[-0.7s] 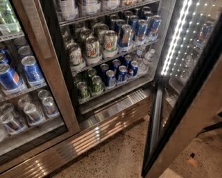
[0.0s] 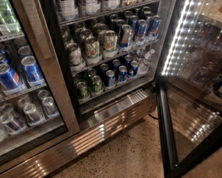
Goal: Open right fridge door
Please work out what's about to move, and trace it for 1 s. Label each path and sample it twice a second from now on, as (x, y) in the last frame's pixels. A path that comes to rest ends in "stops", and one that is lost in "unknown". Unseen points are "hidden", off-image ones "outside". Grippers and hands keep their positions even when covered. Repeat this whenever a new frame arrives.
steel-framed glass fridge door: (194, 92) (196, 79) (197, 56)

